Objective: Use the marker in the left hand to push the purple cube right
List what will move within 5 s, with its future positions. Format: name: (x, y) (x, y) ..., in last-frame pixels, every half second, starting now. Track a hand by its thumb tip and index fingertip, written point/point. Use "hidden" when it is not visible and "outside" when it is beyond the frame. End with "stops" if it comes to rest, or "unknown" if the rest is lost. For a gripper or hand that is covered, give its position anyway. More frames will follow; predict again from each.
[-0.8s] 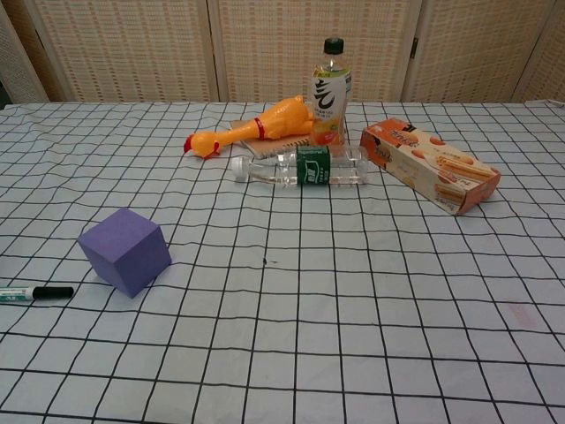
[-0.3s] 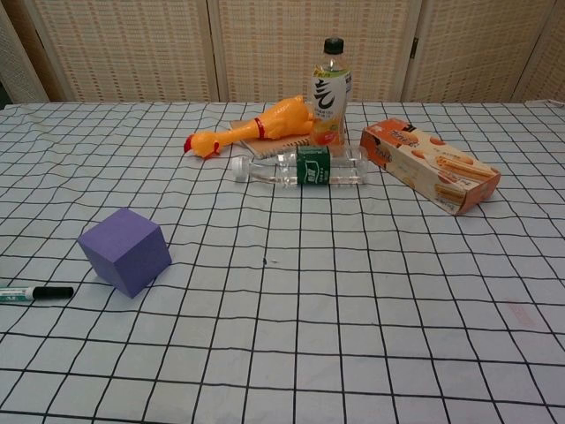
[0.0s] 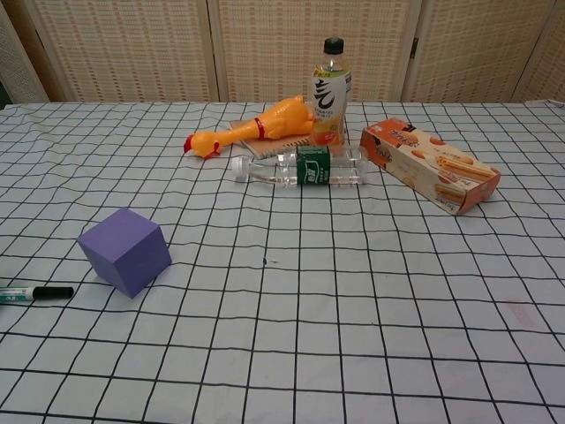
green marker with black cap: (18, 294) (18, 294) (17, 291) (18, 287) (0, 257) (0, 214) (26, 221) (52, 228) (85, 239) (115, 249) (136, 256)
purple cube: (125, 252) (125, 252) (125, 252) (125, 252) (125, 252) (125, 252) (125, 252) (132, 254) (166, 263) (198, 271) (220, 276)
left robot hand: outside (0, 306)/(4, 276) (0, 301)/(6, 279) (0, 297)/(5, 281) outside outside outside (39, 237)/(53, 220) (73, 247)/(86, 230) (102, 256)/(116, 239) (122, 263)/(136, 247)

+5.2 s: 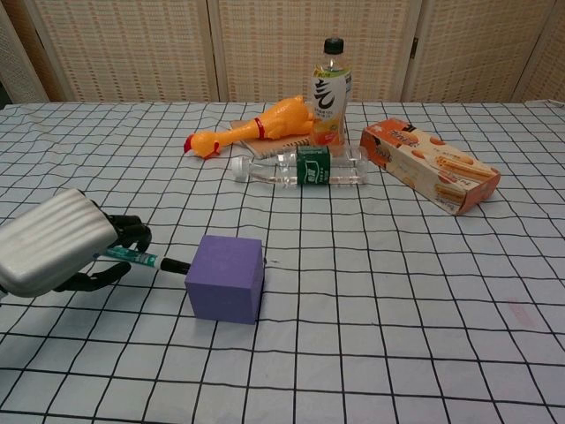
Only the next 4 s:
green marker with black cap: (143, 259) (168, 274) (190, 276) (206, 272) (222, 273) (236, 272) (236, 266) (163, 261) (66, 275)
purple cube: (226, 277) (252, 284) (275, 284) (288, 280) (301, 277) (312, 271) (323, 262) stops
left robot hand: (128, 266)/(142, 250) (151, 280)/(164, 263) (169, 281)/(184, 265) (187, 278)/(200, 262) (203, 279)/(216, 262) (216, 278)/(230, 262) (217, 272)/(230, 256) (145, 268)/(158, 251) (48, 283)/(61, 267)

